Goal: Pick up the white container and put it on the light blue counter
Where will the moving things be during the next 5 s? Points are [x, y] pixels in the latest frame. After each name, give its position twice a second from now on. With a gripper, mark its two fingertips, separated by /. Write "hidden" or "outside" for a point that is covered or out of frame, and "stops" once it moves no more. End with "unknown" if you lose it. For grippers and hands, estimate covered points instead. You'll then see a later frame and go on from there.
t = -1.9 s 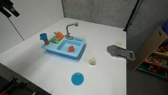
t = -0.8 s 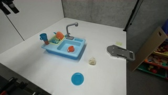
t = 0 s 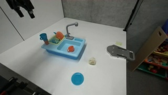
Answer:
gripper: [33, 18]/[23, 17] [38, 23]/[29, 21] [40, 28]/[32, 25] [45, 31]/[37, 30] [45, 32]/[37, 30] [47, 32]/[39, 31] [54, 36]/[47, 34] [67, 40]/[61, 37] [80, 47]/[74, 42] [88, 53]/[83, 47] [90, 57]/[86, 50]

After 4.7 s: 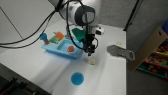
white container: [92, 61] [92, 61] [92, 61] [92, 61] [92, 61] [92, 61] [92, 61] [92, 61] [93, 60] [90, 56] [85, 54]
gripper: [89, 56]/[85, 49] [90, 58]/[88, 51] [91, 59]/[90, 52] [90, 59]/[90, 52] [90, 58]/[91, 51] [90, 60]/[92, 53] [93, 63]/[94, 56] [93, 64]/[94, 61] [94, 62]/[94, 60] [92, 57]/[92, 55] [86, 54]/[86, 52]

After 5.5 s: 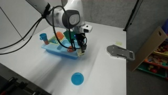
white container: [81, 53] [80, 53] [76, 49] [71, 45] [65, 41] [59, 40] [55, 40] [53, 41] stops
gripper: [83, 53]/[82, 51] [83, 53]/[81, 51] [82, 49]/[81, 47] [76, 42]/[74, 41] [68, 41]/[65, 40] [61, 40]/[59, 38] [58, 40]/[56, 39] [56, 41]/[54, 40] stops

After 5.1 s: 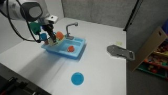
gripper: [55, 42]/[54, 41] [54, 42]/[53, 40] [55, 42]/[54, 41] [55, 43]/[54, 41] [55, 44]/[54, 42] [55, 45]/[53, 41] [55, 42]/[52, 37] [54, 39]/[51, 34] [54, 34]/[50, 29] [51, 27]/[46, 23] [43, 18]/[35, 16]

